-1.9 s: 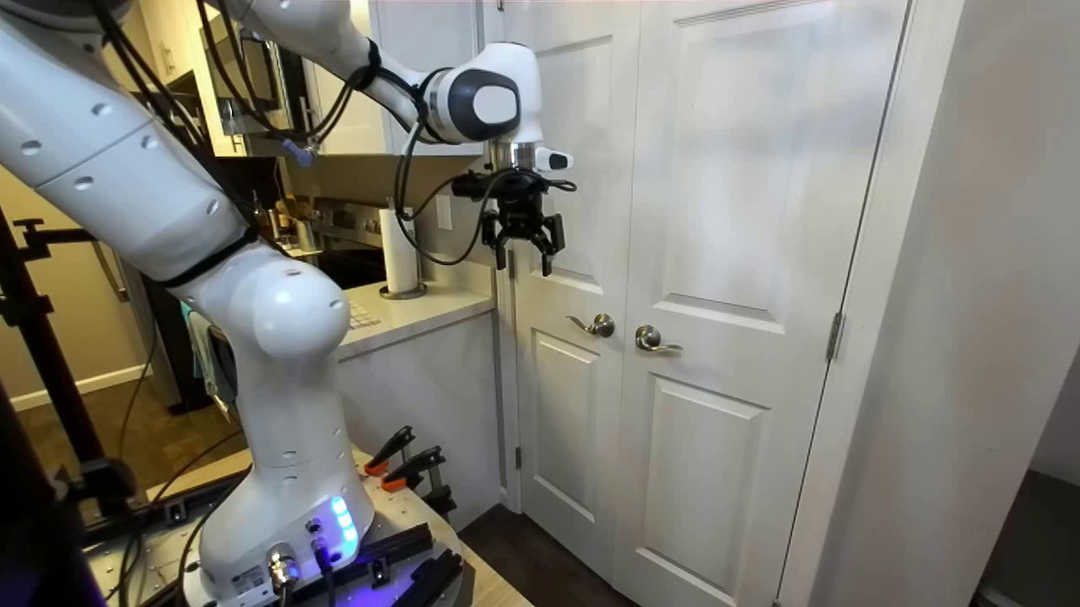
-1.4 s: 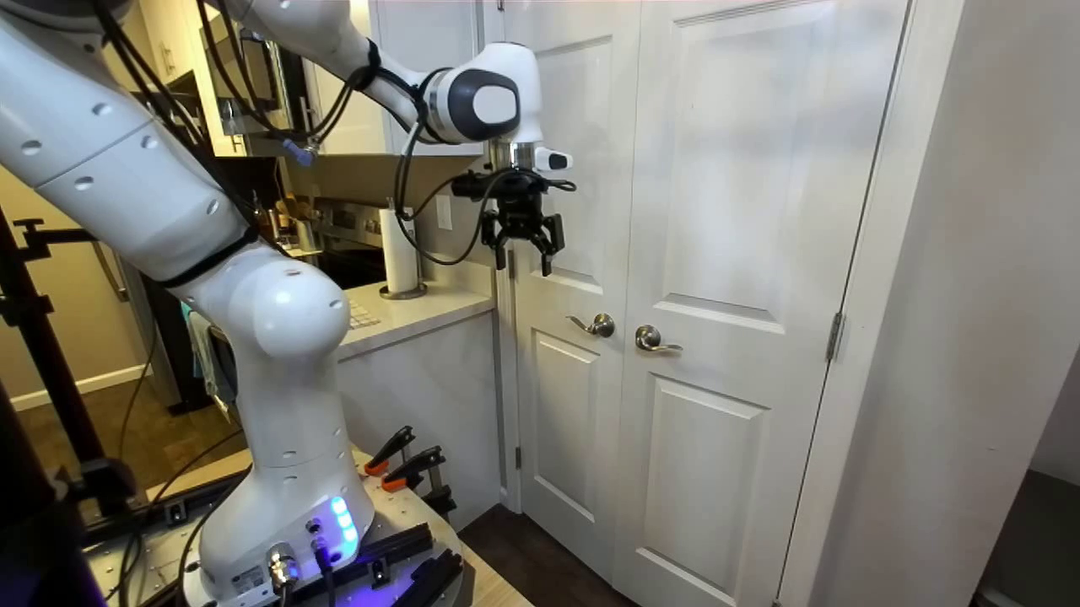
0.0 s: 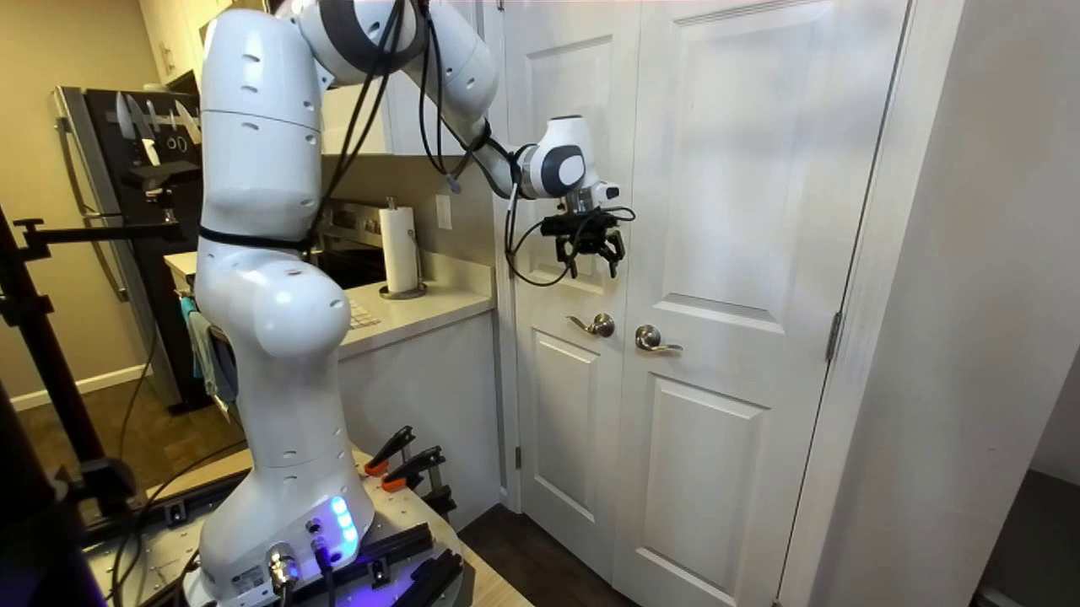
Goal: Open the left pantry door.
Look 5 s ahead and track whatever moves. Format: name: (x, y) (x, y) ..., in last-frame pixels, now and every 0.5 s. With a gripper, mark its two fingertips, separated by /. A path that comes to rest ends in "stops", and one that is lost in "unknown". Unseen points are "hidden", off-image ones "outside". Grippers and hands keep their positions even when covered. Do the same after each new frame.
gripper: (613, 277)/(577, 278) (621, 284)/(588, 283) (621, 302)/(589, 300) (618, 303)/(586, 301) (618, 304)/(586, 302) (609, 320)/(582, 311) (606, 327)/(583, 314) (607, 333)/(586, 317) (615, 341)/(597, 321) stops

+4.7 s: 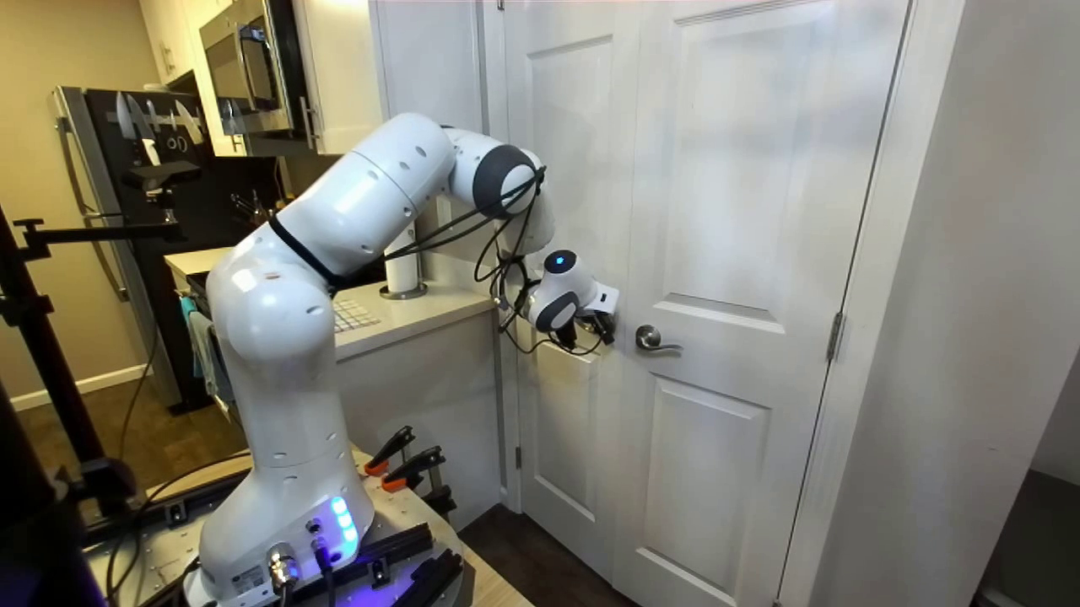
white panelled pantry door: (570, 277) (570, 277) (570, 277) (568, 278) (566, 279) (560, 282) stops
gripper: (610, 342)/(598, 321) (609, 338)/(603, 327) (606, 338)/(601, 328) (600, 340)/(596, 330) (596, 341)/(591, 332) (577, 347)/(572, 339) (554, 355)/(546, 341) (553, 351)/(540, 330) (521, 346)/(504, 324) (572, 368)/(552, 344) (611, 358)/(594, 334)

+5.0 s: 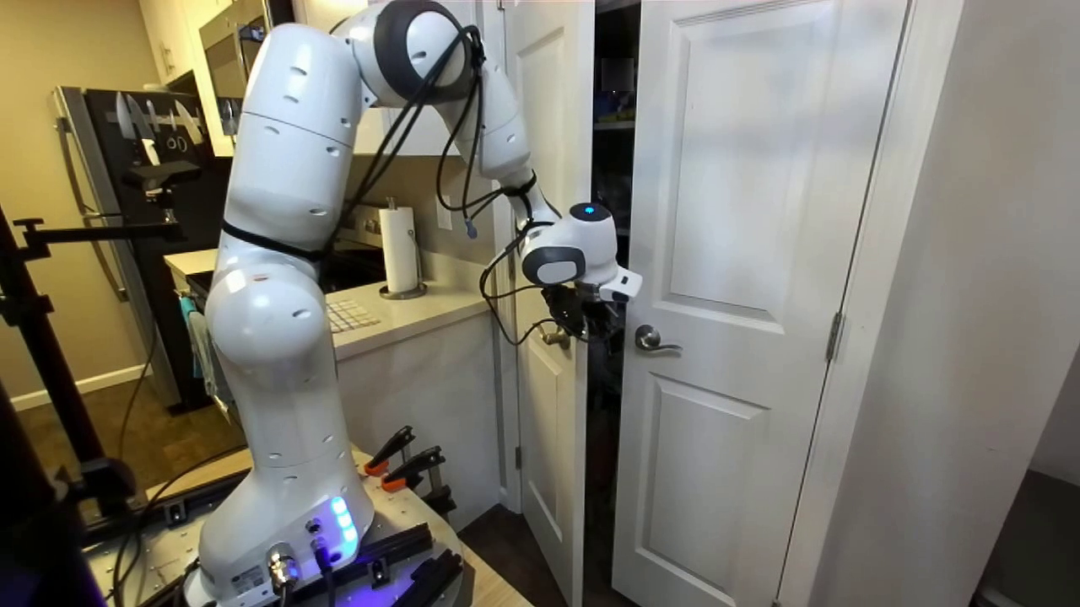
gripper: (611, 358)/(594, 334) (621, 351)/(604, 327) (626, 364)/(617, 338) (621, 366)/(615, 340) (616, 362)/(608, 336) (620, 361)/(607, 336) (616, 338)/(593, 318) (627, 331)/(598, 314) (625, 322)/(593, 309) (613, 311)/(578, 303) (607, 308)/(572, 304)

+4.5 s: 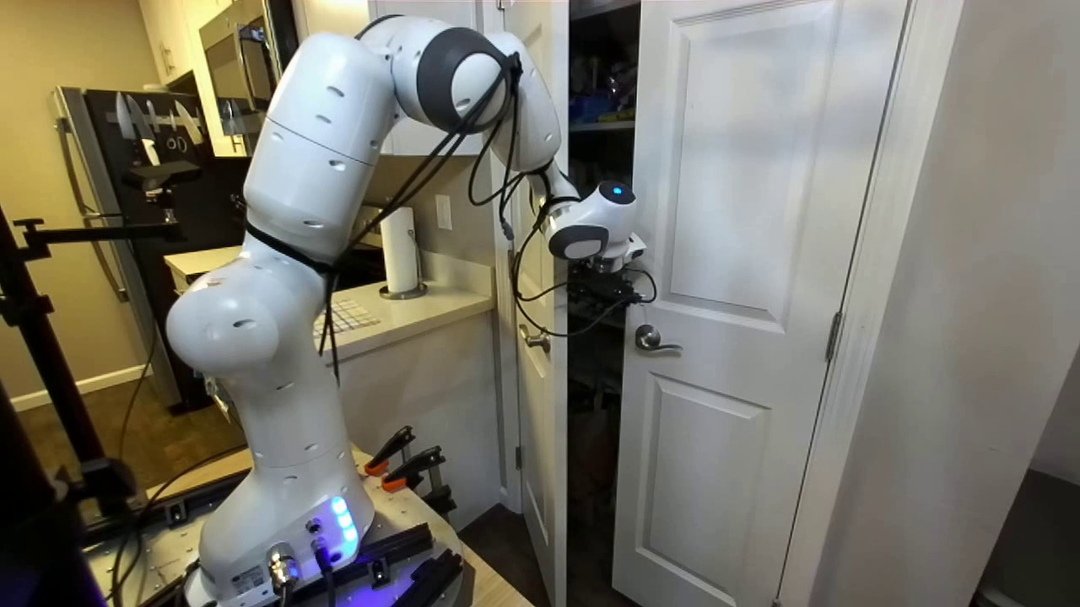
white panelled pantry door: (538, 288) (532, 289) (526, 290) (516, 290) (504, 288) (491, 282) (478, 277) stops
gripper: (613, 311)/(579, 303) (607, 308)/(572, 304) (598, 311)/(563, 307) (579, 316)/(543, 313) (554, 318)/(518, 316) (525, 315)/(490, 314) (506, 310)/(471, 311) (501, 311)/(467, 312) (487, 326)/(452, 325) (492, 334)/(457, 332) (492, 335)/(457, 332)

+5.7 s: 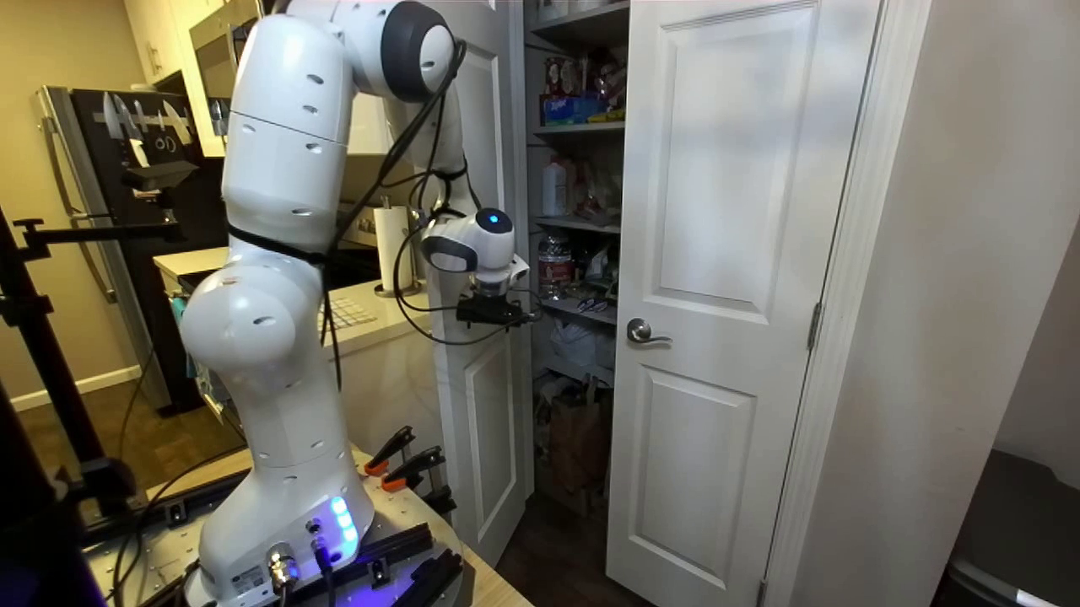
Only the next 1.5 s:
white panelled pantry door: (472, 275) (470, 274) (451, 266) (451, 266)
gripper: (505, 330)/(471, 327) (486, 317)/(453, 311) (454, 325)/(423, 317) (468, 334)/(437, 324)

